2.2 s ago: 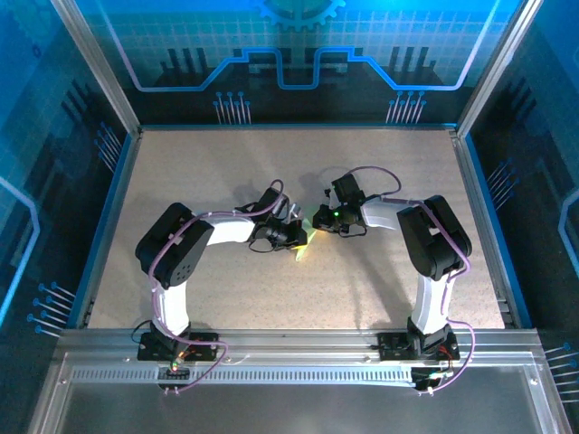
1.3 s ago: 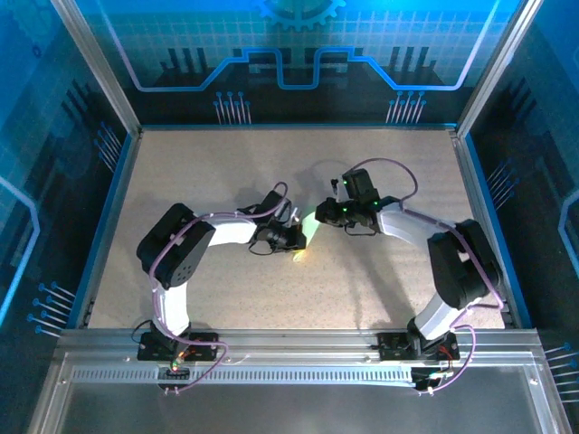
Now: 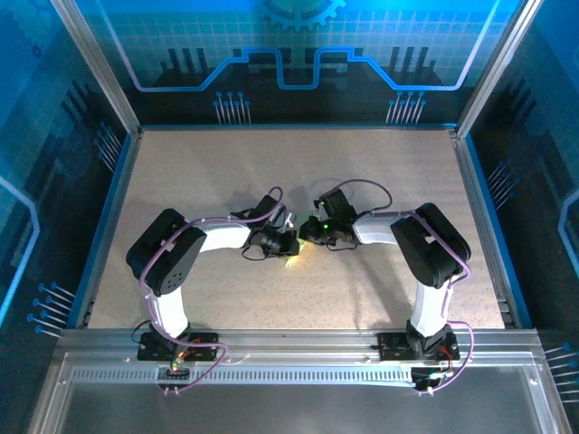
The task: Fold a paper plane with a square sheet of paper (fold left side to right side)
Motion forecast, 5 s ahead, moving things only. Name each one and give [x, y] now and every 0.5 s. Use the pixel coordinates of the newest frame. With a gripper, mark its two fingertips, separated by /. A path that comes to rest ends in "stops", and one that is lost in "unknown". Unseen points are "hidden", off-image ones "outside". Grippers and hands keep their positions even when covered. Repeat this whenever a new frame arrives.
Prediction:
robot's right gripper: [301, 236]/[304, 237] [304, 231]/[306, 232] [315, 214]/[318, 215] [328, 202]/[330, 203] [301, 232]/[304, 234] [299, 239]/[302, 240] stops

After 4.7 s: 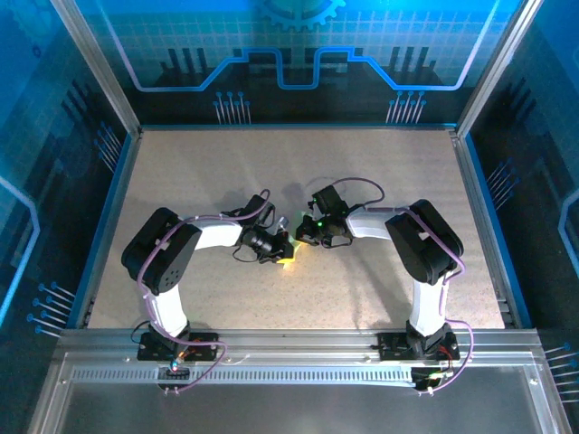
robot's left gripper: [294, 259]/[294, 259] [293, 262]/[293, 261] [290, 264]/[291, 264] [283, 275]/[284, 275] [287, 256]/[287, 256] [289, 264]/[290, 264] [289, 264]/[289, 264] [289, 263]/[289, 263] [298, 246]/[299, 246] stops
robot's right gripper: [298, 240]/[298, 240] [298, 240]/[298, 240] [297, 241]/[297, 241] [297, 241]/[298, 241] [297, 241]/[298, 241] [297, 240]/[297, 240] [302, 227]/[303, 227] stops

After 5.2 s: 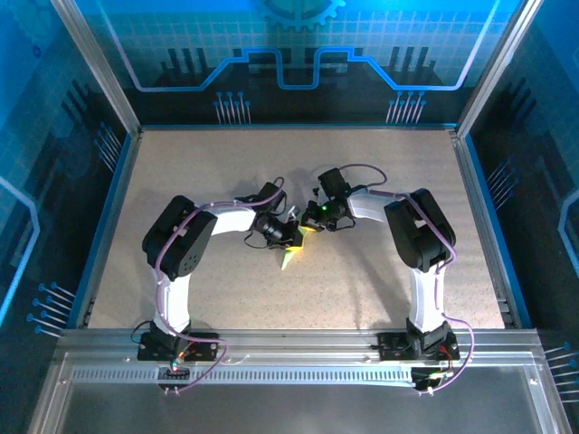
robot's left gripper: [302, 248]/[302, 248] [295, 258]/[295, 258] [289, 262]/[290, 262] [267, 231]/[278, 229] [236, 203]/[260, 206] [228, 209]/[254, 225] [229, 203]/[255, 219] stops
robot's right gripper: [304, 227]/[304, 228] [303, 228]/[304, 228] [303, 228]/[303, 228] [303, 210]/[308, 211] [313, 226]/[333, 229] [303, 228]/[333, 228] [287, 240]/[317, 235] [289, 250]/[319, 244] [300, 256]/[330, 249] [292, 247]/[323, 238] [288, 241]/[313, 232]

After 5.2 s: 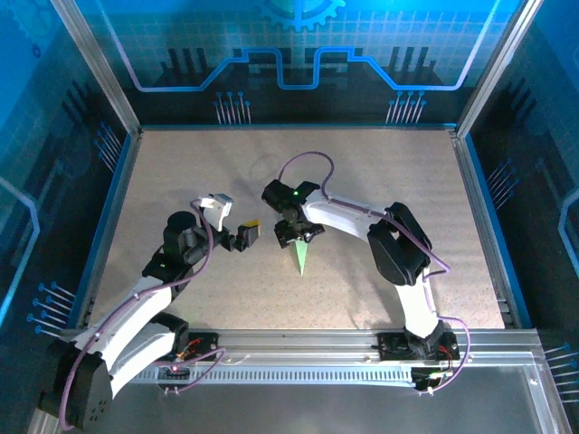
green folded paper: [300, 240] [300, 237] [297, 234] [292, 232] [286, 236] [297, 237] [301, 238] stops
robot's right gripper: [289, 242]/[312, 233] [297, 238]/[309, 234] [313, 232]/[314, 232] [297, 230]/[297, 230] [297, 237]/[297, 237] [307, 235]/[307, 235] [312, 240]/[315, 241] [313, 236]/[326, 237] [299, 237]/[313, 237] [298, 245]/[310, 244] [301, 249]/[308, 248]

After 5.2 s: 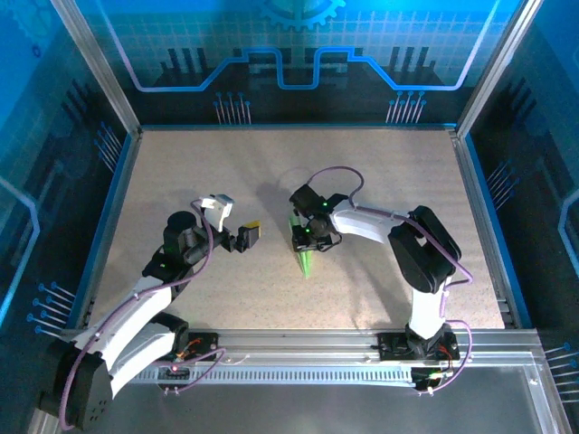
green folded paper: [302, 241] [305, 241] [308, 242] [314, 204] [321, 201] stops
robot's right gripper: [299, 249]/[305, 248] [302, 253]/[306, 252] [308, 251]/[309, 251] [316, 209]/[317, 209] [321, 211]/[322, 211] [320, 214]/[326, 213] [316, 214]/[331, 214] [319, 214]/[332, 214] [324, 213]/[343, 212] [371, 210]/[405, 214] [398, 215]/[431, 220]

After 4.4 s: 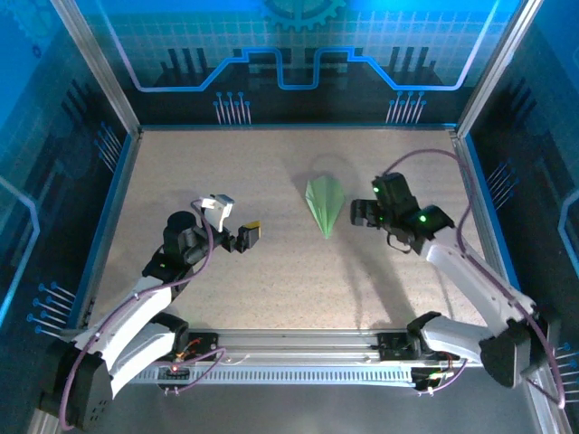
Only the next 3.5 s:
robot's left gripper: [233, 205]/[259, 222] [233, 205]/[258, 222] [233, 205]/[258, 222] [228, 206]/[255, 221] [195, 213]/[227, 217] [193, 210]/[223, 212] [189, 199]/[219, 198] [189, 201]/[220, 200]
robot's right gripper: [359, 209]/[394, 210] [394, 212]/[428, 216] [388, 207]/[419, 209] [380, 199]/[412, 198] stops

